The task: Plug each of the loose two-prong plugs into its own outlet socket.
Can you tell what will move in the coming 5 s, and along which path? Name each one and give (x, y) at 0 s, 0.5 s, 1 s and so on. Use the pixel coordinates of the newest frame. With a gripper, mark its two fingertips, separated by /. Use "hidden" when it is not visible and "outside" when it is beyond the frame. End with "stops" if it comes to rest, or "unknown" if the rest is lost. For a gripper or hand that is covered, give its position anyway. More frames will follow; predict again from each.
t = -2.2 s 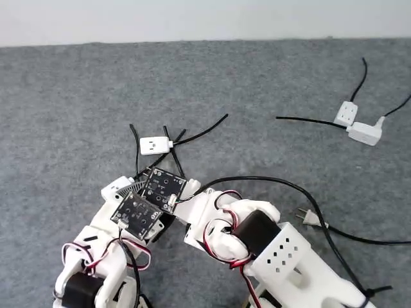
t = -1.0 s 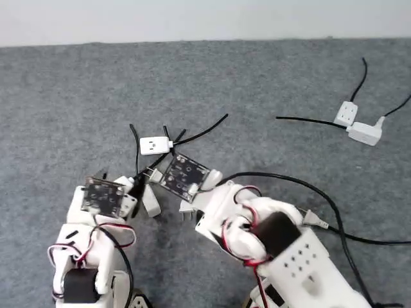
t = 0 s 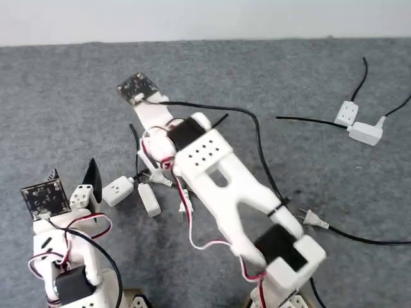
left gripper: (55, 168)/(93, 158) (56, 167)/(94, 157) (56, 167)/(94, 156) (56, 167)/(94, 156) (56, 167)/(94, 156) (56, 167)/(94, 156) (64, 165)/(102, 156) (79, 160)/(117, 157) (85, 157)/(124, 158) (85, 155)/(124, 159) (89, 155)/(126, 163)
right gripper: (148, 151)/(164, 137) (147, 147)/(162, 133) (146, 146)/(161, 131) (148, 147)/(162, 133) (149, 148)/(162, 133) (148, 149)/(160, 134) (141, 152)/(155, 137) (135, 156)/(152, 141) (137, 159)/(154, 144) (135, 162)/(152, 147) (133, 166)/(150, 150)

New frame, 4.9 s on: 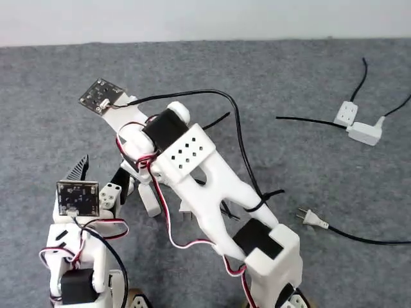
left gripper: (88, 155)/(126, 162) (91, 158)/(127, 167) (92, 159)/(127, 167) (92, 159)/(127, 167) (89, 160)/(126, 163) (84, 161)/(123, 160) (79, 161)/(118, 159) stops
right gripper: (134, 166)/(150, 150) (132, 166)/(149, 151) (132, 166)/(149, 151) (131, 165)/(148, 150) (135, 161)/(152, 145) (140, 154)/(157, 139) (145, 144)/(161, 129) (152, 132)/(169, 118) (160, 124)/(176, 111) (158, 133)/(173, 120) (145, 146)/(159, 131)

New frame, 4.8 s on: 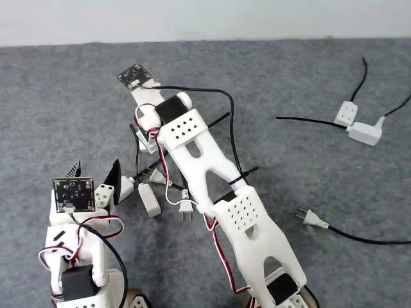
left gripper: (80, 161)/(118, 158) (80, 161)/(118, 158) (80, 161)/(118, 158) (80, 161)/(118, 159) (81, 162)/(119, 160) (89, 164)/(127, 164) (89, 164)/(127, 164) (96, 162)/(103, 162) (97, 166)/(110, 167) (97, 166)/(113, 168) (96, 166)/(106, 166)
right gripper: (148, 144)/(161, 130) (143, 148)/(156, 133) (145, 150)/(158, 135) (156, 144)/(171, 130) (203, 134)/(223, 122) (254, 155)/(273, 149) (273, 142)/(287, 139) (277, 119)/(283, 118) stops

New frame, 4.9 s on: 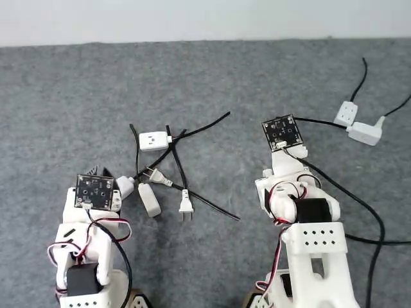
white outlet socket with black cord: (155, 141) (155, 141) (155, 141) (155, 141) (155, 141) (155, 141) (155, 141) (155, 140) (163, 149) (181, 172) (199, 196)
left gripper: (97, 166)/(104, 167) (91, 164)/(114, 163) (102, 136)/(126, 138) (131, 120)/(141, 139) (154, 125)/(153, 157) (155, 125)/(153, 154) (154, 129)/(153, 152) (153, 131)/(154, 151) (162, 140)/(162, 159) (180, 162)/(180, 182) (199, 185)/(197, 205)
right gripper: (277, 119)/(283, 118) (275, 124)/(281, 123) (272, 127)/(279, 125) (271, 127)/(278, 125) (271, 127)/(278, 125) (270, 127)/(278, 125) (268, 128)/(275, 126) stops

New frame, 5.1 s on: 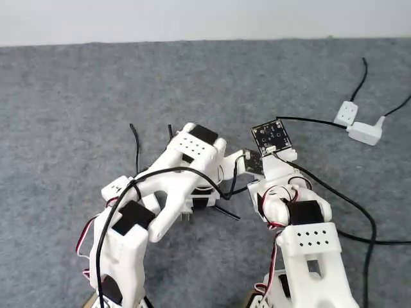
left gripper: (202, 189)/(201, 209) (174, 165)/(180, 188) (145, 141)/(158, 167) (95, 129)/(117, 151) (23, 145)/(57, 153) (26, 157)/(57, 169) (27, 156)/(57, 169) (36, 159)/(66, 171) (42, 157)/(72, 169) stops
right gripper: (266, 129)/(274, 126) (259, 140)/(268, 136) (251, 150)/(262, 145) (226, 180)/(238, 168) (204, 229)/(206, 209) (198, 221)/(203, 199) (196, 209)/(209, 189) (197, 206)/(210, 186) (199, 211)/(207, 189) stops

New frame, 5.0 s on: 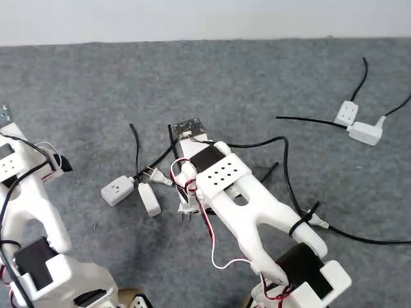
white outlet socket with black cord: (205, 203) (205, 202) (205, 201) (205, 199) (205, 199) (204, 199) (200, 197) (199, 192) stops
left gripper: (42, 158)/(73, 170) (44, 160)/(73, 171) (44, 160)/(74, 171) (44, 160)/(74, 171) (43, 159)/(73, 170) (42, 158)/(73, 169) (42, 158)/(73, 169) (51, 145)/(82, 154) (84, 146)/(116, 161) (131, 162)/(164, 190) (159, 171)/(192, 208)
right gripper: (201, 213)/(207, 193) (199, 208)/(207, 188) (205, 207)/(211, 187) (207, 208)/(211, 189) (204, 208)/(209, 189) (201, 209)/(206, 190) (200, 207)/(204, 188) (203, 202)/(207, 183) (202, 200)/(208, 182) (197, 200)/(206, 183) (195, 200)/(204, 183)

